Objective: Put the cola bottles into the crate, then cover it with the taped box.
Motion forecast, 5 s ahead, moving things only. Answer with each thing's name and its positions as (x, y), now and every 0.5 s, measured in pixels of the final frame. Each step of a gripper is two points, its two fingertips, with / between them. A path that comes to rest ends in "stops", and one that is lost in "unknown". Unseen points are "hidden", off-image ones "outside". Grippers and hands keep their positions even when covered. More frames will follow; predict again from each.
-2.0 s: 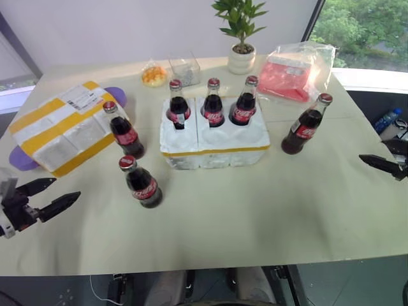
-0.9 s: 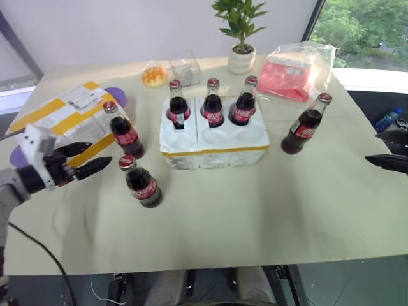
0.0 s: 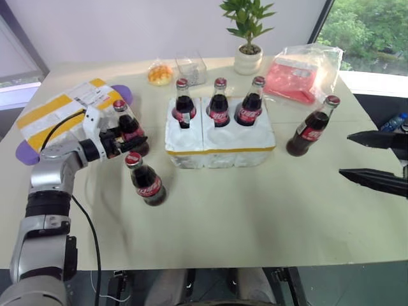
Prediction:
glass cola bottle: (128, 131) (138, 105) (177, 99) (184, 118) (183, 128) (183, 128) (183, 128) (183, 128) hidden hidden hidden
glass cola bottle: (145, 182) (145, 182) (145, 182) (145, 182) (145, 182) (145, 182) (145, 182) (151, 176) (179, 148) (205, 125) (211, 108)
left gripper: (131, 127)/(147, 138) (143, 106)/(155, 116) (178, 99)/(191, 115) (188, 119)/(198, 136) (169, 108)/(175, 129) (119, 152)/(125, 178) (137, 169)/(145, 198) (159, 162)/(168, 188) (187, 140)/(200, 161) (212, 121)/(229, 135) (215, 103)/(233, 111)
right gripper: (347, 137)/(339, 171) (338, 142)/(328, 173) (346, 151)/(330, 180) (344, 149)/(326, 177) (306, 133)/(296, 163) (291, 127)/(285, 156) (295, 126)/(292, 155) (305, 125)/(302, 155) (303, 127)/(298, 155) (299, 130)/(293, 158) (302, 134)/(293, 161)

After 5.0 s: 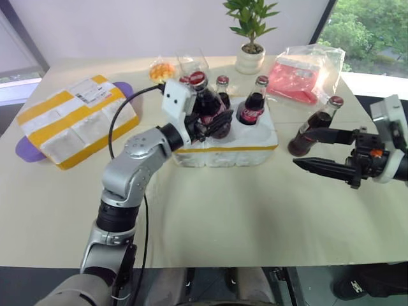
glass cola bottle: (211, 108) (227, 124) (225, 127) (221, 126) stops
glass cola bottle: (311, 128) (311, 128) (311, 128) (311, 128) (311, 128) (311, 128) (292, 121) (272, 115) (252, 117) (255, 124) (256, 125)
left gripper: (215, 103)/(233, 111) (222, 115)/(247, 133) (224, 109)/(244, 131) (167, 132)/(175, 161) (146, 152)/(153, 182) (138, 153)/(148, 182) (137, 150)/(148, 178) (135, 146)/(147, 174) (134, 143)/(147, 170) (99, 139)/(122, 162) (27, 180)/(30, 193)
right gripper: (302, 134)/(293, 161) (301, 133)/(291, 159) (307, 135)/(295, 161) (332, 137)/(311, 151) (329, 131)/(306, 138) (312, 124)/(293, 132) (291, 120)/(272, 130) (270, 116)/(252, 127) (249, 119)/(231, 134) (284, 99)/(271, 123) (307, 100)/(297, 125)

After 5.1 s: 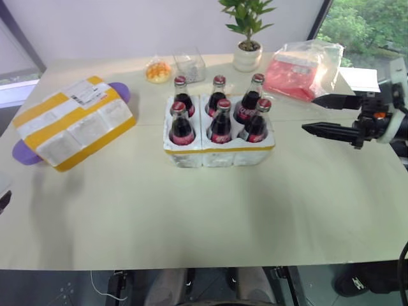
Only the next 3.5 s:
white foam box with yellow tape: (75, 124) (76, 123) (77, 120) (79, 103) (121, 44) (210, 64) (218, 93) (218, 103)
left gripper: (11, 191)/(8, 201) (29, 164)/(27, 177) (36, 142)/(37, 152) (35, 126)/(36, 132) (53, 63)/(54, 69) (133, 59)/(134, 66) (139, 93)/(141, 103) (109, 121)/(115, 142)
right gripper: (311, 101)/(301, 126) (325, 95)/(316, 121) (346, 96)/(335, 122) (352, 109)/(340, 133) (349, 109)/(335, 132) (342, 111)/(327, 132) (341, 112)/(325, 132) (331, 111)/(316, 131)

